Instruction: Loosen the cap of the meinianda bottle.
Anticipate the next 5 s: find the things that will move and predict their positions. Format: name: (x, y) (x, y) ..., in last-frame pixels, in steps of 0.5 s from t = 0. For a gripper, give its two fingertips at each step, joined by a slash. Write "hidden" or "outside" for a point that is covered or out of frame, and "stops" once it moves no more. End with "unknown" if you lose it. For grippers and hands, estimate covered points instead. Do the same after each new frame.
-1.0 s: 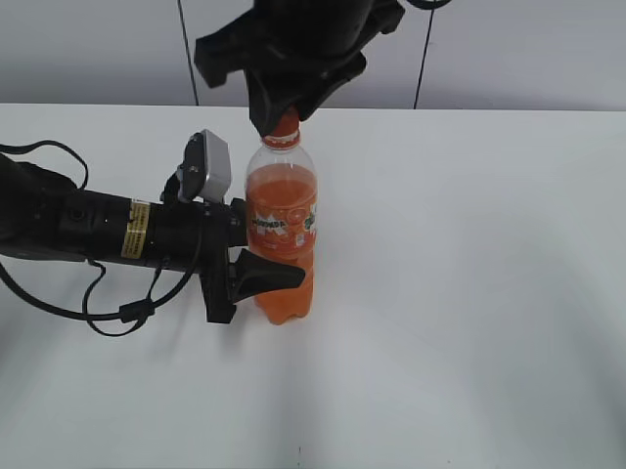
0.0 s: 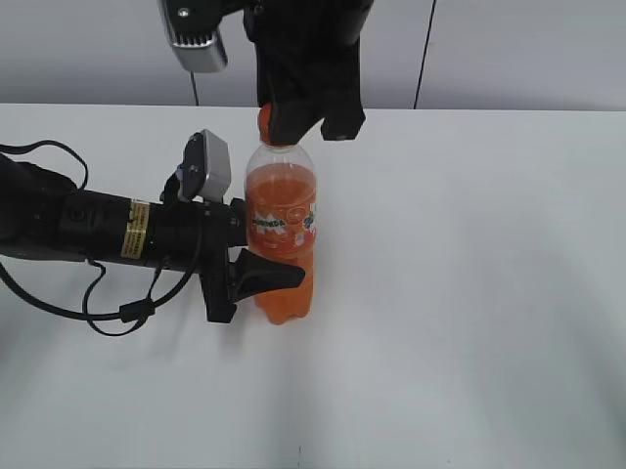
orange bottle cap: (278, 123) (307, 53) (330, 0) hidden hidden hidden (497, 254) (487, 260) (476, 268) stops
left gripper: (304, 277)/(297, 237) (304, 277)/(297, 237) (304, 277)/(297, 237) (304, 277)/(297, 237) (304, 277)/(297, 237) (304, 277)/(297, 237) (304, 277)/(297, 237) (304, 277)/(297, 237) (304, 277)/(297, 237) (299, 286)/(294, 237) (265, 303)/(263, 245)
right gripper: (282, 142)/(274, 111) (302, 68)/(312, 48) (317, 13)/(340, 0) outside outside outside (486, 258)/(496, 243) (478, 263)/(487, 249) (468, 270)/(477, 255) (467, 270)/(475, 255) (468, 259)/(476, 243)

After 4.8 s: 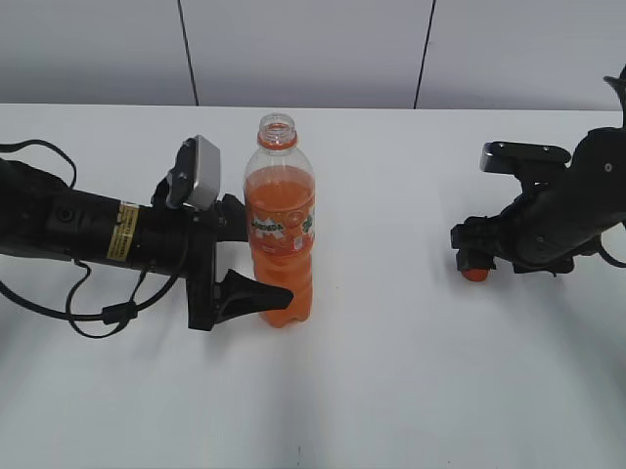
left gripper: (292, 297)/(290, 237) (224, 307)/(222, 252) (141, 184)/(115, 152) (20, 110)/(4, 79) outside outside outside outside outside outside outside
right gripper: (467, 270)/(475, 254) (471, 241)/(476, 226) (471, 192)/(477, 177) (524, 87)/(521, 66) outside outside outside outside outside outside outside

